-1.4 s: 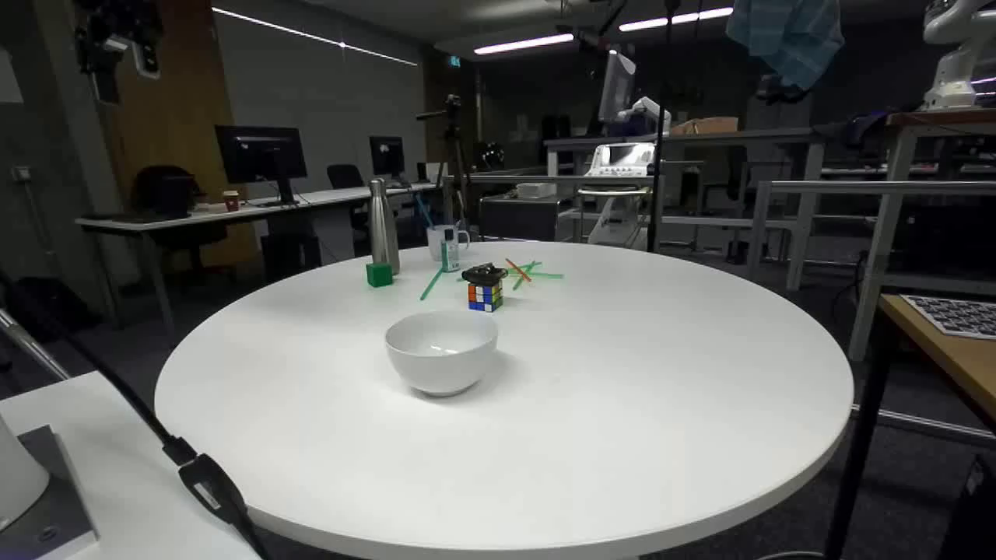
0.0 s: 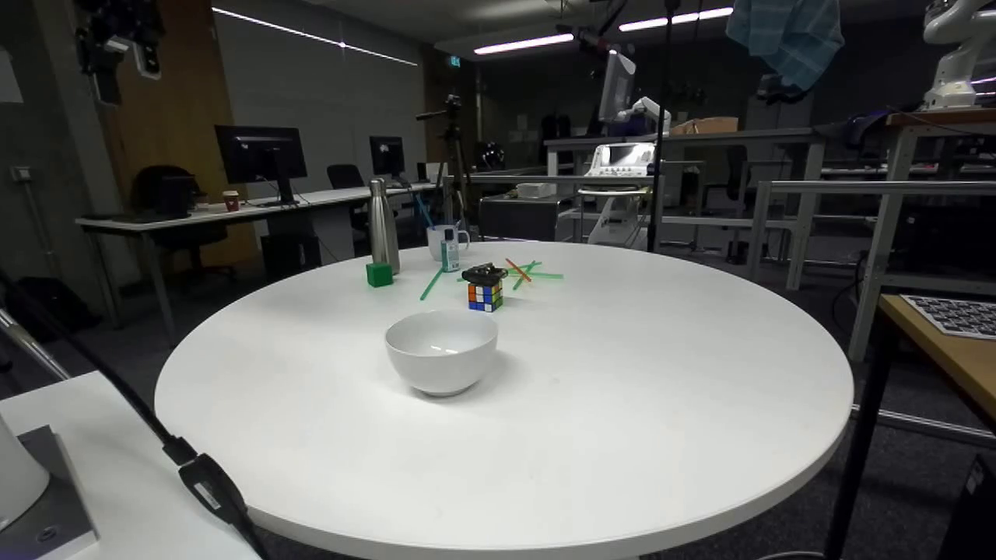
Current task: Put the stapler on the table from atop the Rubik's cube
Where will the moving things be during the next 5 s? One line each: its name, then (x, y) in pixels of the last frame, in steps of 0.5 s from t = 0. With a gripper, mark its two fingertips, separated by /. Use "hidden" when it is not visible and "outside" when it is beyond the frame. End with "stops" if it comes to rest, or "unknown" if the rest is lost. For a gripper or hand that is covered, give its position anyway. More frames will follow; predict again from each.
gripper: (153, 78)/(117, 103) (218, 111)/(180, 133) (281, 139)/(239, 156) (320, 163)/(275, 178) (353, 171)/(306, 185) (393, 182)/(345, 195) (422, 195)/(374, 206) (450, 209)/(403, 219) (471, 215)/(426, 223) (480, 222)/(437, 228) (483, 223)/(443, 228)

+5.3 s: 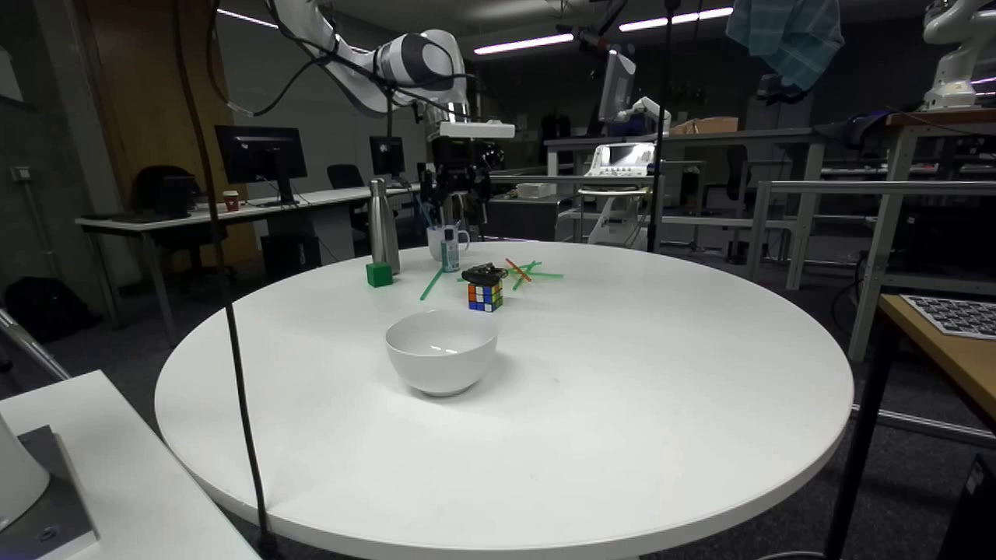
gripper: (483, 224)/(445, 228) (483, 225)/(446, 229) (483, 225)/(446, 229) (483, 228)/(446, 232) (483, 239)/(448, 242) (487, 243)/(455, 247) (492, 248)/(462, 253) (495, 251)/(466, 256) (496, 255)/(468, 260) stops

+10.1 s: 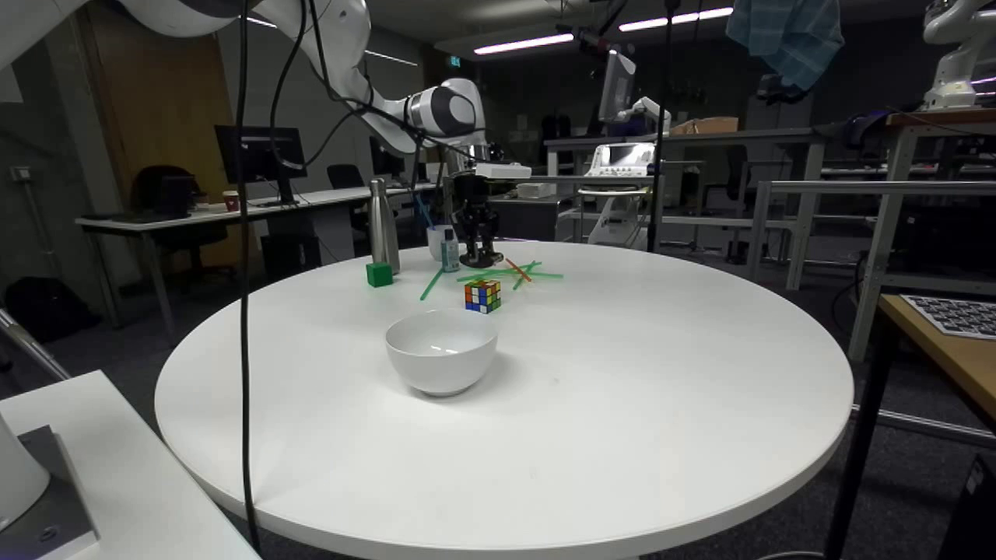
black stapler: (481, 258) (469, 255) (459, 257) (445, 262) (434, 268) (426, 277) (423, 283) (420, 288) (418, 293) (416, 299) (413, 304)
gripper: (490, 258)/(477, 261) (478, 256)/(466, 258) (468, 257)/(456, 260) (454, 262)/(442, 264) (443, 270)/(431, 271) (435, 278)/(422, 279) (431, 285)/(418, 286) (428, 290)/(416, 290) (426, 295)/(413, 295) (425, 299)/(411, 298) (423, 308)/(409, 307)

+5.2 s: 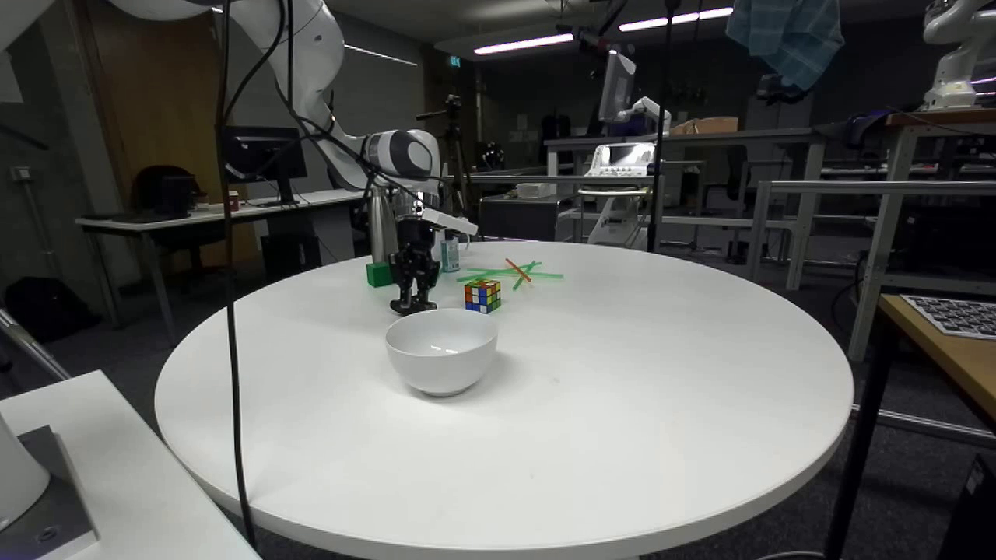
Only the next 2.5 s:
gripper: (422, 308)/(409, 308) (427, 305)/(400, 303) (433, 296)/(404, 294) (451, 264)/(422, 264) (473, 218)/(443, 221) (479, 207)/(447, 213)

